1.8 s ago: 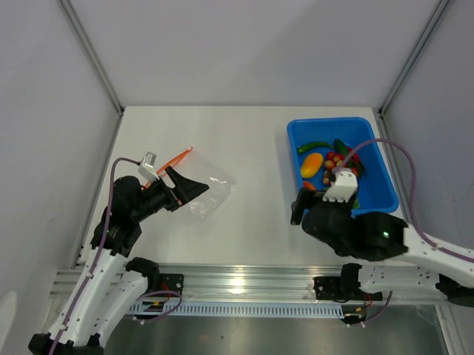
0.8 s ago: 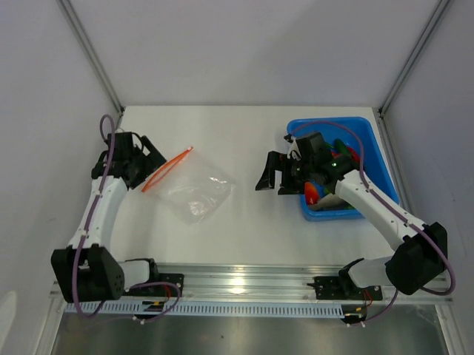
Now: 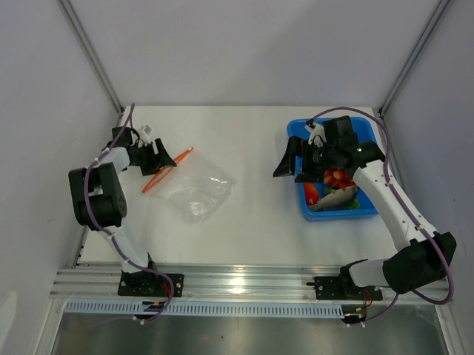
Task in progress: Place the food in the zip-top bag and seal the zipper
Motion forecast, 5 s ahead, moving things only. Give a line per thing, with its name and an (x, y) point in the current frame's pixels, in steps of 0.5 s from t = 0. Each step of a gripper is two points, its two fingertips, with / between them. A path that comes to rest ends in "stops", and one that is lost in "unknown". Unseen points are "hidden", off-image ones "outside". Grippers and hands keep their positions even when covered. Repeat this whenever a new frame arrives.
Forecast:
clear zip-top bag with orange zipper: (190, 185) (205, 186) (223, 185) (243, 188) (255, 198) (258, 203) (265, 211) (270, 209) (270, 203) (265, 207) (263, 209)
robot's left gripper: (162, 171)/(176, 165) (176, 174)/(176, 174) (205, 166)/(205, 166) (233, 170)/(233, 170) (244, 177)/(244, 177) (249, 177)/(249, 177) (245, 178)/(258, 182) (239, 169)/(250, 173) (248, 181)/(262, 186) (234, 184)/(252, 184) (237, 182)/(255, 182)
robot's right gripper: (274, 175)/(294, 180) (274, 173)/(293, 178) (275, 172)/(297, 178) (265, 151)/(288, 161) (245, 159)/(268, 167) (248, 168)/(267, 173) (264, 182)/(264, 182) (271, 179)/(271, 179) (265, 178)/(265, 178) (260, 181)/(260, 181) (260, 181)/(260, 181)

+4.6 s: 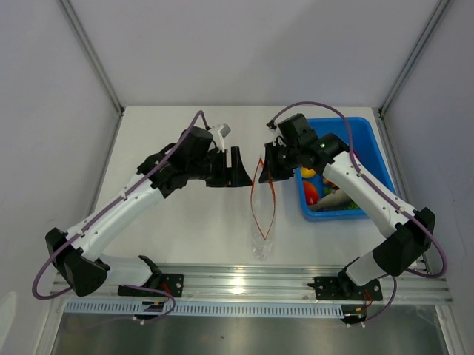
clear zip-top bag with orange zipper: (263, 209) (262, 208) (256, 207) (241, 202) (230, 197) (231, 192) (235, 189) (241, 186) (245, 187) (247, 188) (250, 193)
grey toy fish: (335, 198) (335, 198) (335, 198) (335, 198) (335, 198) (335, 198) (335, 198) (335, 198) (334, 198) (330, 190) (313, 154)
robot's left gripper: (233, 183)/(251, 182) (238, 185)/(256, 185) (249, 205)/(249, 205) (228, 182)/(228, 182) (225, 188)/(225, 188) (239, 183)/(239, 183) (240, 180)/(240, 180) (243, 176)/(243, 176) (242, 174)/(242, 174) (244, 178)/(244, 178) (248, 187)/(248, 187)
robot's right gripper: (260, 181)/(260, 181) (260, 181)/(260, 181) (260, 182)/(260, 182) (263, 184)/(263, 184) (251, 182)/(272, 183) (310, 159)/(327, 177) (342, 173)/(362, 191) (339, 181)/(358, 197) (338, 188)/(345, 194) (343, 176)/(351, 183) (326, 127)/(335, 131)

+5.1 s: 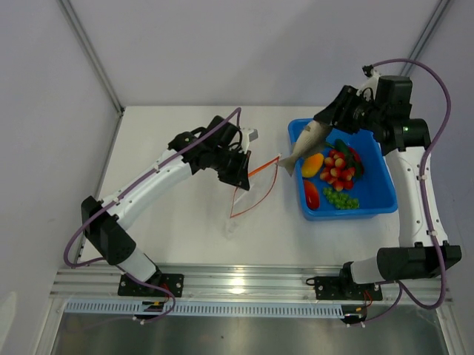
grey toy fish: (307, 143) (292, 156) (282, 171) (281, 172) (281, 174) (283, 176) (282, 179) (273, 183) (264, 192) (255, 201) (248, 208)
robot's left gripper: (248, 188)/(248, 188) (247, 185)/(247, 185) (258, 178)/(258, 178) (260, 176)/(260, 176) (265, 175)/(265, 175) (265, 175)/(265, 175) (267, 175)/(267, 175) (268, 175)/(268, 175) (270, 177)/(270, 177) (265, 180)/(265, 180) (266, 180)/(266, 180)
robot's right gripper: (317, 118)/(326, 121) (301, 127)/(311, 132) (293, 151)/(303, 158) (294, 153)/(305, 158) (289, 155)/(300, 160) (291, 156)/(302, 161) (290, 158)/(301, 162) (283, 162)/(294, 166) (275, 160)/(302, 169) (286, 160)/(310, 168) (284, 204)/(299, 208)

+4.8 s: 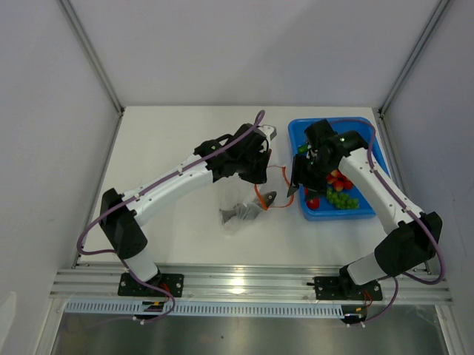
clear zip-top bag with orange zipper: (250, 197) (250, 197) (249, 194) (244, 194) (266, 185) (255, 188) (245, 179) (243, 189) (244, 194) (245, 191) (250, 182)
grey toy fish: (248, 208) (248, 208) (247, 206) (244, 205) (265, 193) (257, 199) (236, 189) (232, 202) (234, 209) (238, 207) (253, 187)
robot's left gripper: (266, 180)/(266, 180) (266, 180)/(266, 180) (262, 175)/(262, 175) (263, 175)/(263, 175) (257, 178)/(257, 178) (252, 175)/(252, 175) (250, 153)/(250, 153) (244, 177)/(244, 177) (246, 180)/(246, 180) (246, 179)/(246, 179) (241, 174)/(241, 174)
robot's right gripper: (288, 196)/(304, 200) (277, 198)/(293, 205) (274, 198)/(289, 206) (279, 201)/(279, 201) (269, 162)/(269, 162) (267, 171)/(267, 171) (269, 171)/(269, 171) (263, 169)/(282, 171) (263, 162)/(279, 164) (258, 167)/(258, 167) (250, 137)/(250, 137)

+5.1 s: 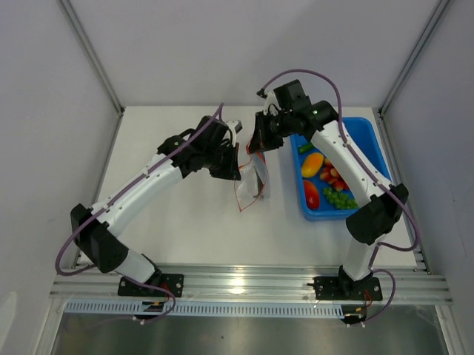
clear zip-top bag with orange zipper: (252, 179) (255, 183) (252, 184) (254, 183) (247, 185) stops
grey toy fish: (258, 180) (258, 197) (260, 199) (261, 198) (255, 200) (253, 201) (254, 201) stops
robot's left gripper: (240, 178)/(240, 178) (238, 182)/(238, 182) (238, 182)/(238, 182) (239, 177)/(239, 177) (231, 180)/(231, 180) (228, 178)/(228, 178) (231, 180)/(231, 180) (231, 180)/(231, 180) stops
robot's right gripper: (248, 152)/(248, 152) (250, 148)/(250, 148) (255, 150)/(268, 153) (281, 125)/(303, 136) (324, 134)/(345, 151) (345, 143)/(366, 152) (349, 149)/(360, 154) (341, 143)/(357, 148) (333, 144)/(347, 146) (339, 147)/(349, 148) (341, 146)/(351, 147)

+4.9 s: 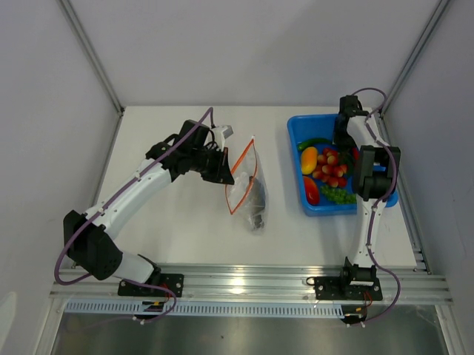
dark green cucumber: (344, 150) (352, 128) (306, 119) (269, 134) (256, 151) (258, 170) (259, 190) (257, 199) stops
robot's left gripper: (233, 182)/(233, 182) (235, 182)/(235, 182) (240, 177)/(240, 177) (246, 174)/(246, 174) (246, 175)/(246, 175) (246, 174)/(246, 174) (246, 175)/(246, 175) (242, 175)/(242, 175) (238, 177)/(238, 177) stops
robot's right gripper: (340, 147)/(349, 148) (354, 114)/(365, 116) (306, 100)/(317, 102) (256, 118)/(267, 119) (251, 134)/(262, 136) (252, 146)/(263, 148) (248, 153)/(274, 155) (296, 121)/(316, 128) (309, 145)/(328, 151) (342, 141)/(357, 147) (362, 148)/(370, 152)

